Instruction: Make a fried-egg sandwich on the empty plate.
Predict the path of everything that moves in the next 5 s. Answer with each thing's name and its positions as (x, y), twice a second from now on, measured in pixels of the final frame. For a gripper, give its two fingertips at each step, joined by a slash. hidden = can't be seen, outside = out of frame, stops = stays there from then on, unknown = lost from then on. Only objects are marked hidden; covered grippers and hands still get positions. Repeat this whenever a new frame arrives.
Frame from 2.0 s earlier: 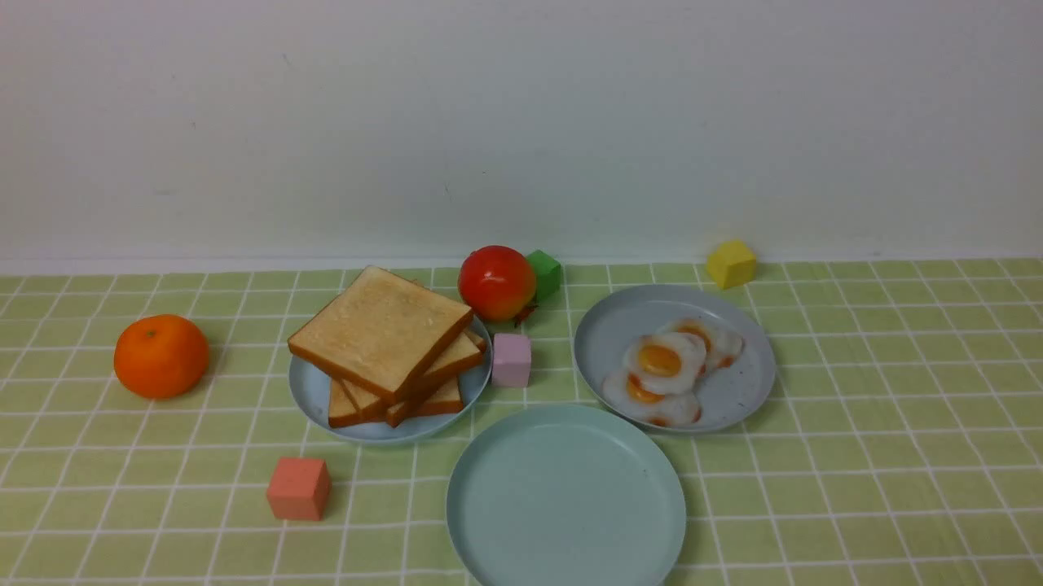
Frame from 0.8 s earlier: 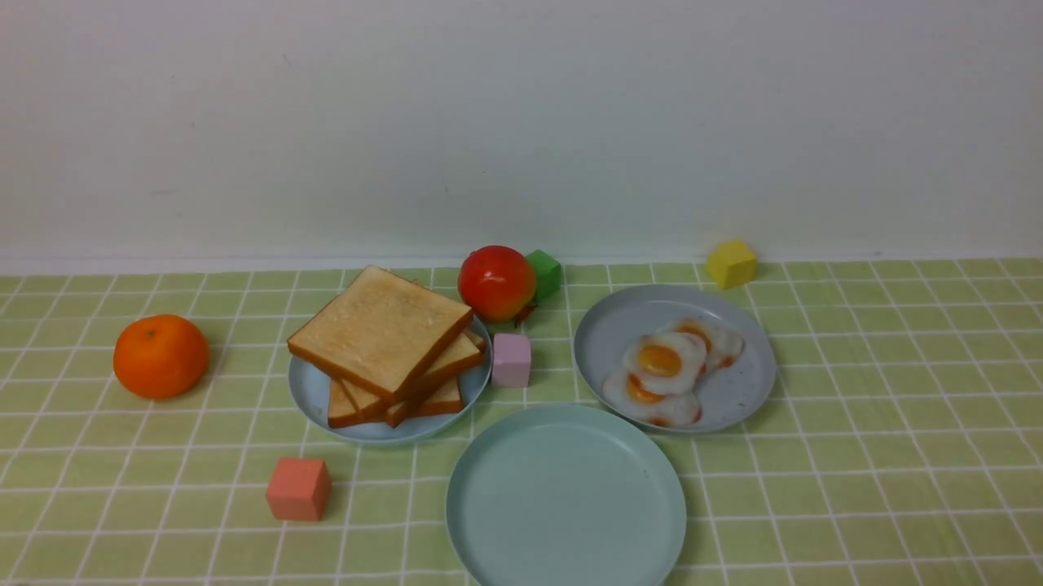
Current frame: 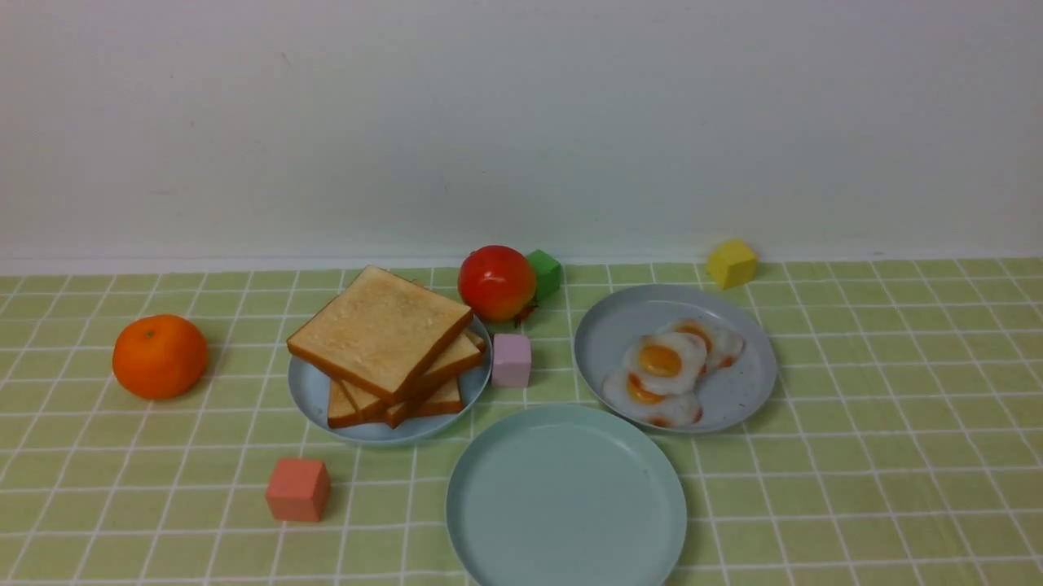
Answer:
toast slice: (380, 332) (380, 332) (380, 332) (380, 332) (380, 332) (380, 332) (380, 332) (408, 355) (487, 427) (567, 500) (568, 503)
robot's left gripper: outside outside (77, 381)/(115, 354) (259, 349)/(290, 332) (257, 314)/(296, 293) (286, 330)/(320, 308) (289, 343)/(319, 326) (300, 337)/(303, 336) (457, 354)/(459, 355) (511, 439)/(513, 441) (495, 415)/(519, 448)
robot's right gripper: outside outside outside (837, 399)/(867, 399) (835, 409)/(865, 408) (827, 410)/(856, 411) (828, 396)/(857, 398) (828, 396)/(857, 397) (829, 397)/(858, 398) (830, 390)/(859, 391) (825, 324)/(858, 333)

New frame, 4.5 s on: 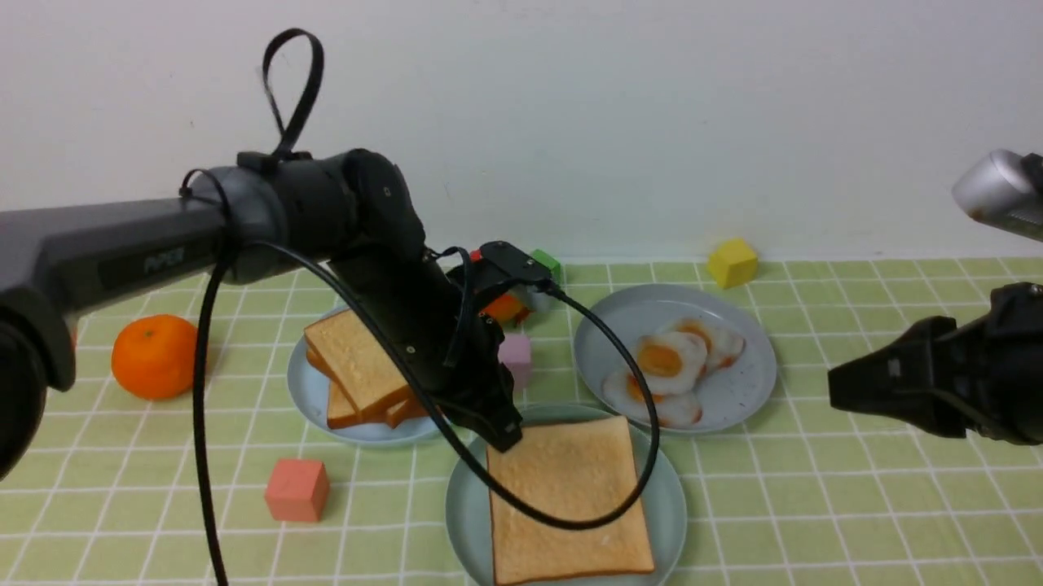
fried egg: (665, 361) (665, 361) (665, 361) (665, 362) (668, 363) (670, 364) (662, 373) (612, 416) (562, 459) (546, 474) (546, 474)
robot's left gripper: (511, 439)/(513, 441) (495, 415)/(519, 448) (473, 274)/(520, 297) (500, 362)/(500, 362) (503, 357)/(503, 357) (501, 360)/(501, 360) (318, 400)/(318, 400) (243, 561)/(243, 561) (245, 554)/(247, 555) (262, 397)/(262, 397) (324, 379)/(346, 361)
robot's right gripper: (830, 390)/(859, 391) (825, 324)/(858, 333) (777, 322)/(803, 342) (717, 331)/(738, 357) (703, 345)/(725, 375) (689, 355)/(704, 377) (706, 349)/(713, 356) (585, 390)/(595, 394) (570, 441)/(609, 443) (700, 330)/(757, 312) (775, 362)/(835, 336)

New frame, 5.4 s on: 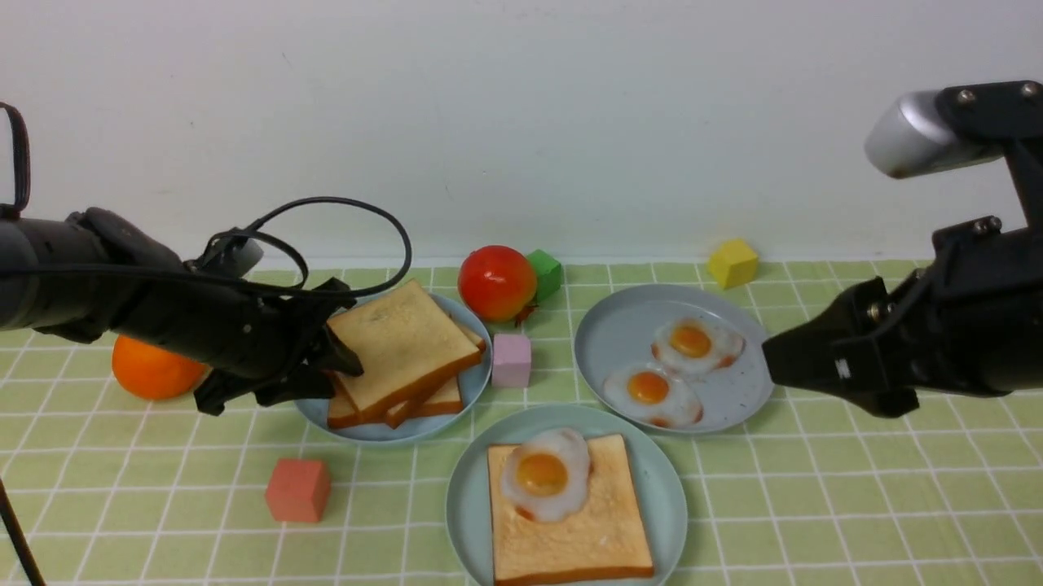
toast slice: (393, 348) (435, 340) (561, 456) (562, 468) stops
robot's left gripper: (334, 386)/(358, 366) (375, 355)/(377, 354) (493, 459)/(496, 458) (473, 490)/(508, 476) (351, 410)/(416, 404) outside outside outside outside stops
robot's right gripper: (772, 361)/(832, 337) (776, 357)/(836, 333) (793, 359)/(823, 346) (837, 352)/(837, 352) (986, 475)/(987, 474) (1008, 561)/(1009, 560) (1003, 574)/(1006, 573) (1002, 577)/(1007, 574) (999, 581)/(1008, 577) (998, 582)/(1009, 576) outside

